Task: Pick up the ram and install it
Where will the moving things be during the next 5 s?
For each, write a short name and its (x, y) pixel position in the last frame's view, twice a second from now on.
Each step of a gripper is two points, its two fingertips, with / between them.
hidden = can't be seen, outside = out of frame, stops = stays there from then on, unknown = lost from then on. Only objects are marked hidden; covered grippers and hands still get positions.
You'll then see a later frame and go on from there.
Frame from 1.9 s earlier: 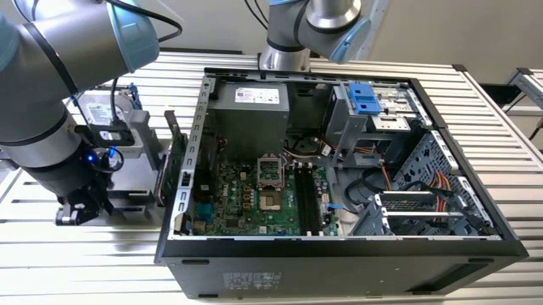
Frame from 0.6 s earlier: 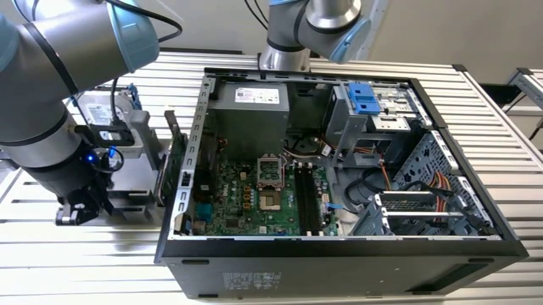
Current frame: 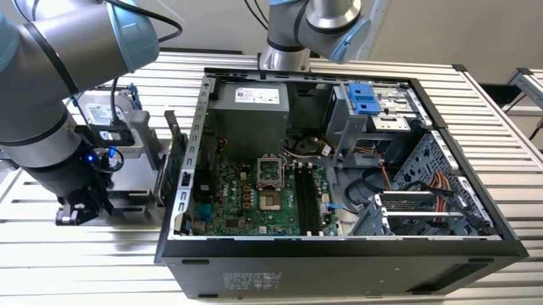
RAM stick: (103, 211) (103, 211) (103, 210) (102, 209) (101, 208) (99, 206) (98, 205) (97, 204) (96, 202) (94, 200) (93, 199)
gripper: (106, 212)/(106, 212) (106, 212)/(106, 212) (106, 212)/(106, 212) (105, 210)/(105, 210) (103, 208)/(103, 208) (102, 206)/(102, 206) (101, 205)/(101, 205) (101, 205)/(101, 205) (100, 203)/(100, 203) stops

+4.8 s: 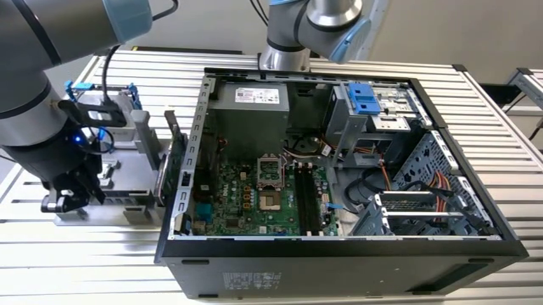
RAM stick: (93, 199) (92, 198) (91, 196) (90, 195) (89, 194) (88, 193) (87, 191) (86, 190) (85, 189) stops
gripper: (98, 201)/(98, 201) (97, 199)/(97, 199) (96, 198)/(96, 198) (95, 197)/(95, 197) (94, 196)/(94, 196) (93, 195)/(93, 195) (93, 194)/(93, 194) (92, 192)/(92, 192) (91, 191)/(91, 191) (88, 188)/(88, 188) (87, 186)/(87, 186)

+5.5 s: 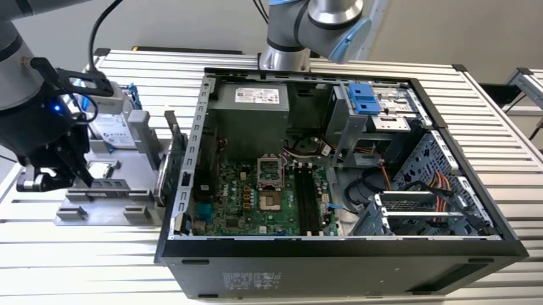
RAM stick: (81, 184) (80, 182) (80, 181) (78, 180) (77, 179) (76, 178) (76, 177) stops
gripper: (85, 183)/(85, 183) (84, 182)/(84, 182) (83, 180)/(83, 180) (82, 179)/(82, 179) (81, 178)/(81, 178) (80, 177)/(80, 177) (80, 176)/(80, 176) stops

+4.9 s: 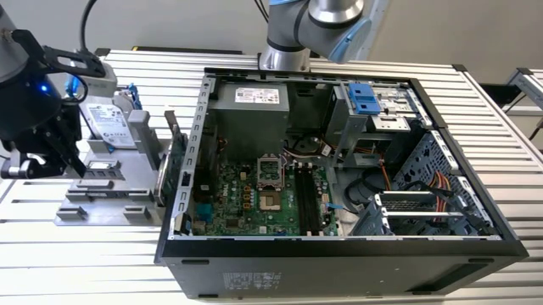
RAM stick: (74, 174) (72, 172) (71, 170) (70, 169) (69, 167) (68, 166) (67, 164) (65, 162) (64, 161) stops
gripper: (78, 173)/(78, 173) (76, 171)/(76, 171) (75, 169)/(75, 169) (74, 167)/(74, 167) (73, 166)/(73, 166) (72, 165)/(72, 165) (71, 164)/(71, 164) (70, 163)/(70, 163) (68, 160)/(68, 160) (67, 158)/(67, 158) (66, 157)/(66, 157)

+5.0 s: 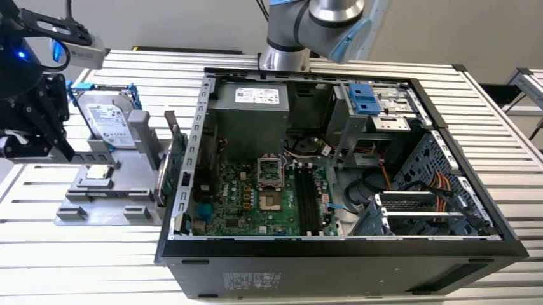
RAM stick: (62, 158) (61, 156) (59, 155) (58, 153) (57, 152) (56, 150) (55, 149) (53, 147) (52, 144) (50, 142) (48, 140)
gripper: (66, 157)/(66, 157) (65, 155)/(65, 155) (63, 154)/(63, 154) (62, 152)/(62, 152) (61, 151)/(61, 151) (60, 149)/(60, 149) (59, 148)/(59, 148) (58, 146)/(58, 146) (56, 144)/(56, 144) (54, 141)/(54, 141) (53, 139)/(53, 139)

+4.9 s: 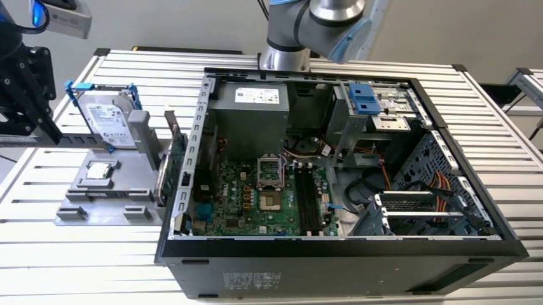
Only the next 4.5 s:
RAM stick: (48, 141) (47, 139) (45, 137) (43, 135) (42, 133) (41, 132) (42, 131) (46, 131) (52, 131) (57, 131)
gripper: (53, 140)/(53, 140) (51, 137)/(51, 137) (50, 135)/(50, 135) (48, 133)/(48, 133) (47, 131)/(47, 131) (45, 129)/(45, 129) (45, 129)/(45, 129) (50, 129)/(50, 129) (56, 129)/(56, 129) (62, 129)/(62, 129)

